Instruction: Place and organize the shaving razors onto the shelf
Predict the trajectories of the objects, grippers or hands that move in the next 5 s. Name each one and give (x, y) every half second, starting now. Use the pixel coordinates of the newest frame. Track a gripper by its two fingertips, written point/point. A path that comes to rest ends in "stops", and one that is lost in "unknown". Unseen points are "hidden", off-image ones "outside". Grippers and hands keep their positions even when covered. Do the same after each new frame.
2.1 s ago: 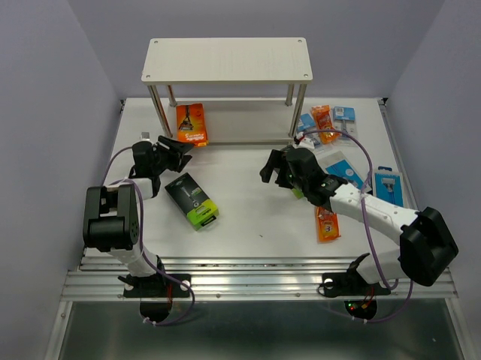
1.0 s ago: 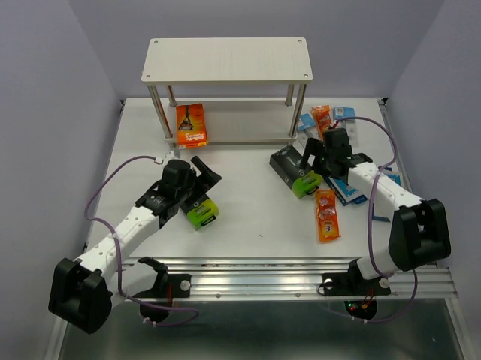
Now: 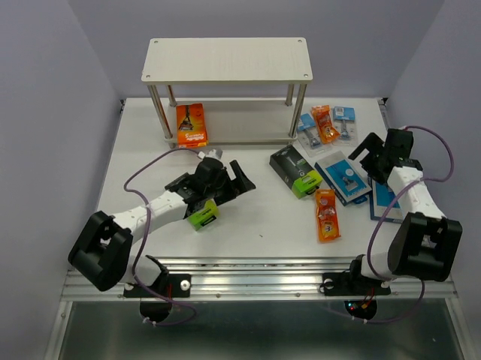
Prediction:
orange razor pouch: (326, 215) (326, 216) (326, 217) (323, 213) (311, 205) (291, 205) (282, 205) (280, 205) (272, 197) (254, 158) (235, 116)
robot's left gripper: (236, 195)/(255, 186) (266, 205)/(285, 201) (267, 206)/(287, 202) (264, 206)/(284, 201) (248, 191)/(267, 184) (239, 187)/(258, 179) (219, 184)/(238, 175) (213, 188)/(232, 178) (210, 192)/(228, 181) (189, 200)/(207, 184) (177, 209)/(193, 190)
robot's right gripper: (351, 157)/(370, 174) (344, 194)/(363, 212) (319, 227)/(339, 244) (324, 236)/(331, 241) (323, 221)/(323, 221) (316, 203)/(316, 203) (291, 191)/(307, 195) (293, 205)/(314, 207) (294, 206)/(294, 206) (266, 165)/(266, 165) (244, 130)/(244, 130)

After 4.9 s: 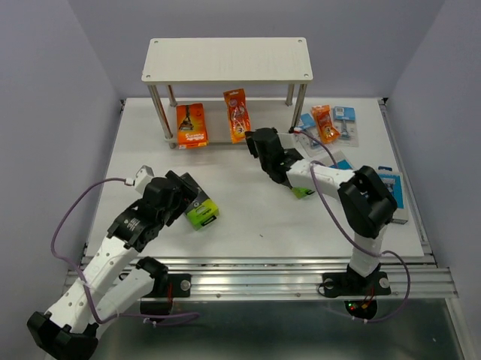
orange razor pouch: (237, 115) (223, 117) (219, 119) (215, 120) stops
orange razor pouch: (325, 124) (325, 124) (325, 124) (325, 124) (325, 124) (325, 124) (325, 124) (325, 124) (324, 124) (325, 122) (335, 126)
robot's left gripper: (179, 207)/(195, 189) (168, 213)/(184, 193) (168, 213)/(184, 193) (169, 212)/(185, 192) (172, 210)/(188, 190) (178, 202)/(195, 184) (184, 192)/(201, 175) (180, 189)/(195, 170) (179, 191)/(195, 172) stops
robot's right gripper: (248, 132)/(248, 132) (230, 131)/(230, 131) (224, 134)/(224, 136) (221, 133)/(223, 138) (224, 136)/(229, 147) (252, 146)/(267, 162) (330, 134)/(345, 151) (322, 127)/(338, 139) (325, 131)/(334, 138) (329, 135)/(329, 135) (339, 138)/(339, 138)

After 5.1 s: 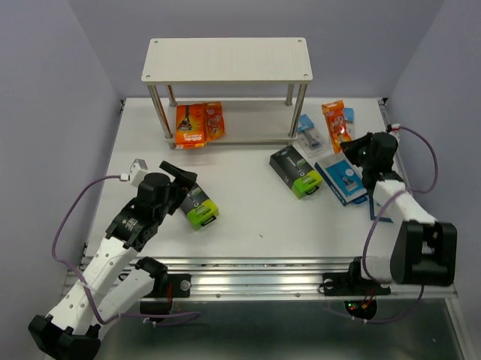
orange razor pouch: (337, 126) (321, 163) (259, 165) (246, 128) (241, 118) (235, 118) stops
robot's left gripper: (181, 193)/(195, 174) (189, 191)/(206, 174) (188, 191)/(204, 174) (178, 196)/(193, 178) (176, 199)/(191, 181) (174, 201)/(190, 183) (173, 201)/(188, 183) (172, 202)/(188, 184) (173, 202)/(188, 184) (181, 203)/(197, 186) (179, 193)/(197, 177)
robot's right gripper: (341, 143)/(341, 143) (327, 181)/(327, 181) (272, 177)/(272, 177) (252, 142)/(252, 142) (243, 131)/(243, 131) (235, 130)/(236, 130) (233, 132)/(234, 133) (229, 131)/(232, 136) (234, 130)/(243, 146) (254, 146)/(273, 156) (321, 139)/(344, 146)

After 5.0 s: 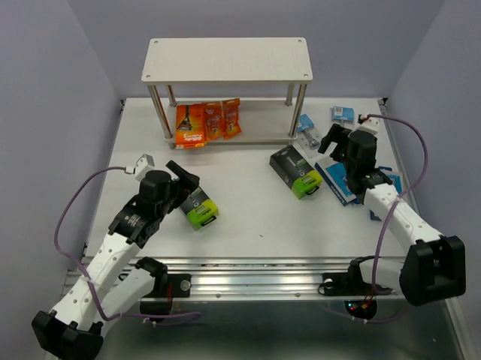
clear and blue razor blister pack: (310, 134) (310, 134) (310, 134) (310, 134) (310, 134) (310, 134) (310, 134) (310, 133) (312, 131) (317, 129) (330, 127)
clear and blue razor blister pack: (343, 126) (343, 126) (343, 126) (343, 126) (343, 126) (343, 126) (343, 126) (345, 125) (353, 121) stops
robot's left gripper: (179, 193)/(197, 177) (180, 192)/(198, 176) (183, 193)/(202, 178) (188, 192)/(207, 179) (192, 192)/(212, 179) (191, 190)/(209, 176) (188, 190)/(206, 174) (188, 190)/(205, 174) (186, 191)/(202, 175) (184, 194)/(200, 177) (183, 194)/(199, 177)
robot's right gripper: (320, 139)/(344, 146) (306, 151)/(329, 153) (308, 159)/(331, 165) (320, 178)/(341, 190) (319, 176)/(340, 189) (308, 143)/(330, 144) (305, 139)/(324, 135) (305, 139)/(320, 134) (312, 133)/(315, 132) (314, 132)/(317, 132) (333, 118)/(336, 119)

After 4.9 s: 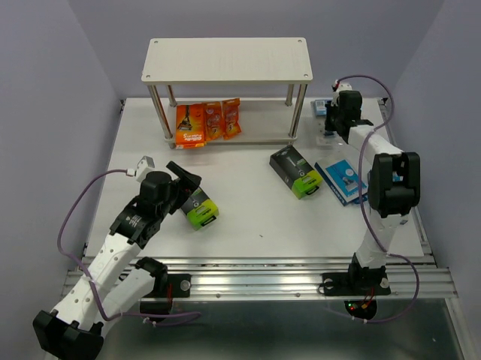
clear and blue razor blister pack: (328, 123) (336, 137) (288, 153) (257, 149) (259, 123) (262, 115) (259, 114) (256, 113) (255, 115) stops
robot's left gripper: (183, 194)/(199, 177) (185, 191)/(202, 175) (194, 182)/(214, 170) (177, 180)/(197, 167) (170, 186)/(190, 171) (169, 184)/(189, 169) (169, 187)/(189, 172) (169, 188)/(188, 172) (169, 189)/(187, 173) (170, 188)/(189, 172) (174, 181)/(195, 166)
robot's right gripper: (327, 122)/(330, 122) (335, 138)/(338, 139) (275, 185)/(278, 185) (255, 140)/(258, 140) (261, 126)/(264, 126) (260, 117)/(263, 116) (257, 113)/(260, 113) (254, 113)/(258, 113) (249, 111)/(262, 112) (255, 122)/(273, 122) (312, 144)/(338, 148)

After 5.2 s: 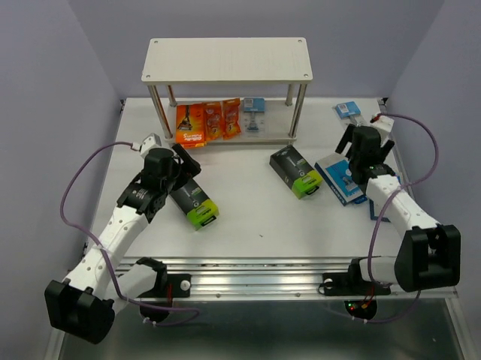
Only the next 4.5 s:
clear and blue razor blister pack: (353, 121) (353, 121) (353, 121) (354, 123) (358, 126) (341, 139) (290, 151) (256, 137) (259, 120) (272, 112)
robot's left gripper: (177, 178)/(198, 164) (176, 177)/(196, 162) (177, 181)/(196, 165) (177, 181)/(196, 164) (172, 181)/(190, 164) (171, 181)/(190, 166) (176, 180)/(197, 168) (164, 182)/(185, 169) (161, 184)/(182, 170) (161, 188)/(183, 174)
robot's right gripper: (343, 143)/(368, 153) (347, 121)/(369, 122) (348, 119)/(367, 117) (352, 123)/(355, 123) (361, 128)/(364, 128) (335, 138)/(338, 139) (283, 171)/(286, 171) (256, 134)/(259, 134) (258, 119)/(261, 118) (274, 110)/(277, 110)

